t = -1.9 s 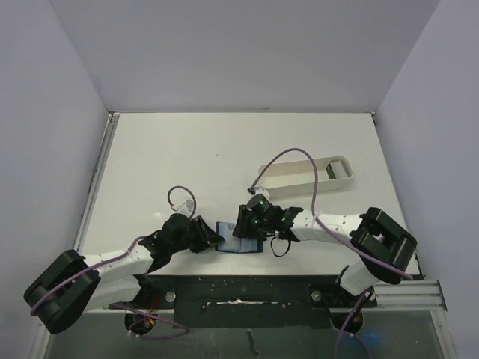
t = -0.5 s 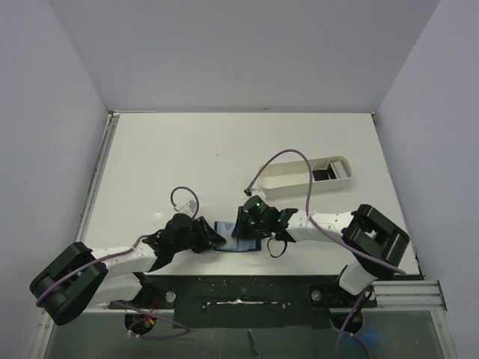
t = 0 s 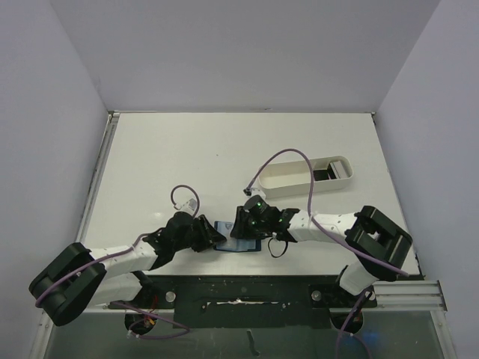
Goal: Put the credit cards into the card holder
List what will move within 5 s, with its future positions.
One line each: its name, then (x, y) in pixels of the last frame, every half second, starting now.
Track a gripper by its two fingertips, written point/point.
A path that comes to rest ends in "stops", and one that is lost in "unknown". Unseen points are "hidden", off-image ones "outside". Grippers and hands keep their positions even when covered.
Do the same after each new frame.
black credit card: (332, 171) hidden hidden hidden hidden hidden hidden (332, 168) hidden (279, 210) (272, 219)
robot's left gripper: (220, 241)/(225, 239) (216, 230)/(224, 226) (223, 229)/(230, 227) (230, 235)/(236, 233) (230, 234)/(236, 232) (230, 233)/(236, 232) (229, 233)/(235, 231) (229, 233)/(235, 231) (229, 233)/(235, 231) (239, 221)/(244, 218) (225, 213)/(229, 209)
robot's right gripper: (232, 234)/(237, 234) (263, 189)/(272, 190) (324, 164)/(334, 166) (328, 168)/(336, 168) (331, 172)/(338, 171) (337, 171)/(340, 170) (338, 170)/(338, 170) (338, 162)/(338, 162) (318, 159)/(318, 159) (291, 168)/(291, 168) (267, 200)/(270, 200)

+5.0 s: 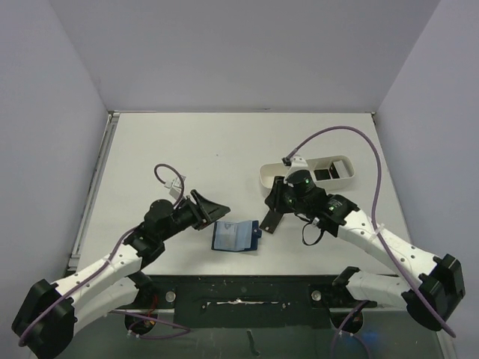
black credit card: (335, 171) hidden hidden hidden hidden hidden (335, 167) (320, 182) (300, 200) (291, 212) (286, 221)
robot's left gripper: (225, 213)/(229, 209) (228, 223)/(234, 219) (239, 216)/(246, 213) (244, 219)/(251, 217) (245, 220)/(252, 218) (246, 221)/(252, 219) (245, 221)/(252, 219) (245, 221)/(251, 219) (247, 219)/(249, 219) (252, 223)/(253, 222) (256, 222)/(257, 222)
robot's right gripper: (267, 201)/(270, 200) (270, 208)/(281, 209) (317, 172)/(329, 175) (333, 175)/(344, 174) (337, 173)/(345, 172) (340, 171)/(343, 171) (339, 167)/(340, 167) (327, 160)/(327, 160) (302, 191)/(302, 191) (291, 222)/(291, 222) (291, 224)/(291, 224)

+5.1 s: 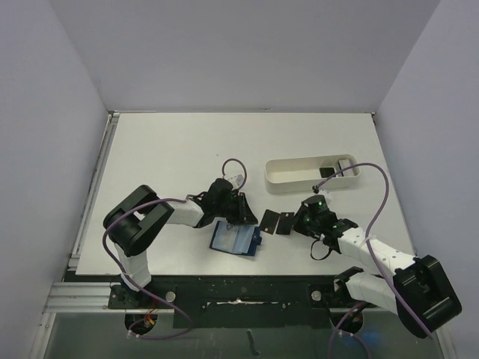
black credit card: (269, 221) (267, 221) (265, 221) (265, 220) (264, 218) (263, 218) (260, 217) (257, 216) (253, 215) (249, 214) (245, 213)
black credit card: (285, 224) (281, 224) (279, 225) (273, 225) (271, 224) (269, 224) (268, 224) (266, 223) (262, 222) (259, 222) (256, 221)
robot's left gripper: (256, 222)/(257, 221) (257, 221)/(259, 221) (258, 221)/(260, 221) (259, 221)/(261, 220) (256, 220)/(263, 219) (255, 219)/(264, 219) (254, 219)/(265, 218) (252, 219)/(263, 218) (249, 218)/(260, 216) (246, 218)/(257, 216) (242, 217)/(251, 216)
robot's right gripper: (289, 224)/(290, 224) (283, 224)/(284, 224) (284, 226)/(284, 226) (276, 225)/(276, 225) (275, 224)/(275, 224) (273, 225)/(273, 225) (271, 222)/(271, 222) (269, 222)/(269, 222) (265, 219)/(265, 219) (261, 221)/(261, 221) (258, 221)/(258, 221)

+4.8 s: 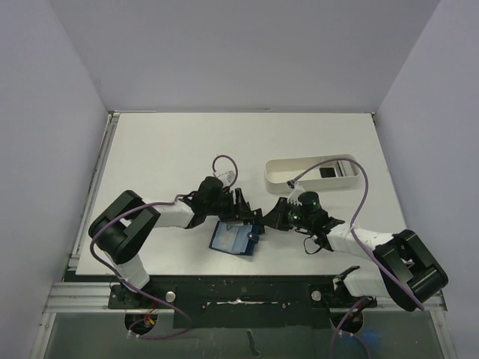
black credit card: (246, 213) (242, 212) (238, 210) (236, 212) (235, 213) (233, 214) (233, 214) (233, 214) (232, 214) (229, 213) (226, 213)
black credit card: (257, 221) (254, 220) (252, 220) (250, 217) (252, 213) (247, 209) (240, 209) (238, 208) (238, 207) (236, 207) (234, 207)
robot's left gripper: (244, 218)/(253, 216) (239, 217)/(248, 215) (239, 214)/(244, 213) (227, 214)/(239, 212) (222, 213)/(234, 211) (226, 211)/(237, 208) (226, 211)/(237, 208) (225, 211)/(237, 208) (225, 212)/(237, 209) (224, 213)/(235, 210) (223, 213)/(232, 211)
robot's right gripper: (260, 221)/(260, 221) (257, 221)/(257, 221) (254, 220)/(254, 220) (252, 215)/(252, 215) (254, 211)/(254, 211) (251, 208)/(251, 208) (243, 209)/(243, 209) (242, 207)/(242, 207) (242, 206)/(242, 206) (240, 206)/(240, 206) (237, 205)/(237, 205)

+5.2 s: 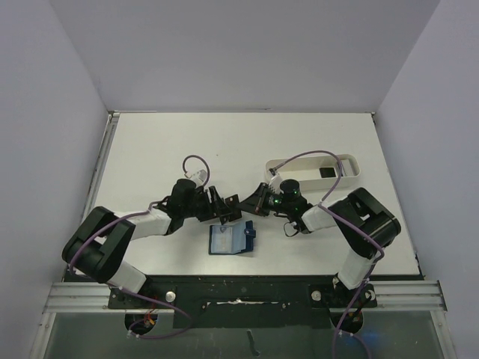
black credit card: (225, 213) (223, 213) (222, 213) (220, 213) (219, 213) (221, 216) (223, 225) (226, 236) (227, 236) (228, 237) (230, 239)
black credit card: (234, 207) (231, 209) (228, 209) (225, 210) (227, 209) (234, 210) (244, 221) (250, 227) (250, 231) stops
robot's left gripper: (223, 214)/(231, 212) (217, 217)/(228, 214) (215, 216)/(225, 213) (214, 217)/(222, 215) (215, 217)/(215, 217) (215, 214)/(215, 214) (217, 225)/(217, 225) (222, 244)/(222, 244) stops
robot's right gripper: (236, 206)/(236, 206) (234, 209)/(234, 209) (230, 208)/(230, 208) (227, 210)/(227, 210) (228, 211)/(228, 211) (237, 207)/(237, 207) (246, 221)/(246, 221) (254, 228)/(254, 228) stops

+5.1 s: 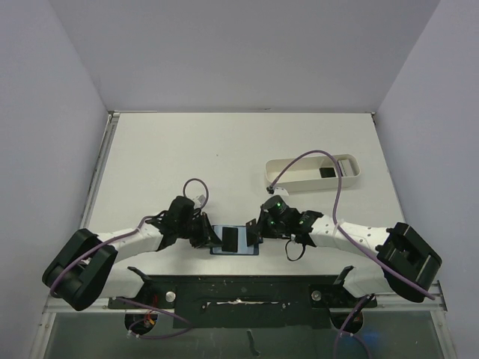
black credit card: (230, 239) (231, 240) (233, 240) (235, 239) (238, 239) (245, 238) stops
black credit card: (251, 233) (251, 233) (254, 234) (260, 235) (261, 237) (262, 238) (264, 239) (263, 240) (264, 240) (261, 237) (258, 234)
robot's left gripper: (222, 244)/(222, 244) (223, 245)/(223, 245) (226, 246)/(226, 246) (227, 243)/(227, 243) (231, 243)/(231, 243) (237, 242)/(237, 242) (239, 243)/(239, 243) (240, 241)/(244, 240) (238, 236)/(245, 234) (243, 236)/(249, 234) (230, 227)/(239, 224)
robot's right gripper: (255, 231)/(255, 231) (255, 232)/(255, 232) (255, 233)/(255, 233) (261, 234)/(261, 234) (263, 236)/(263, 236) (265, 237)/(265, 237) (266, 237)/(266, 237) stops

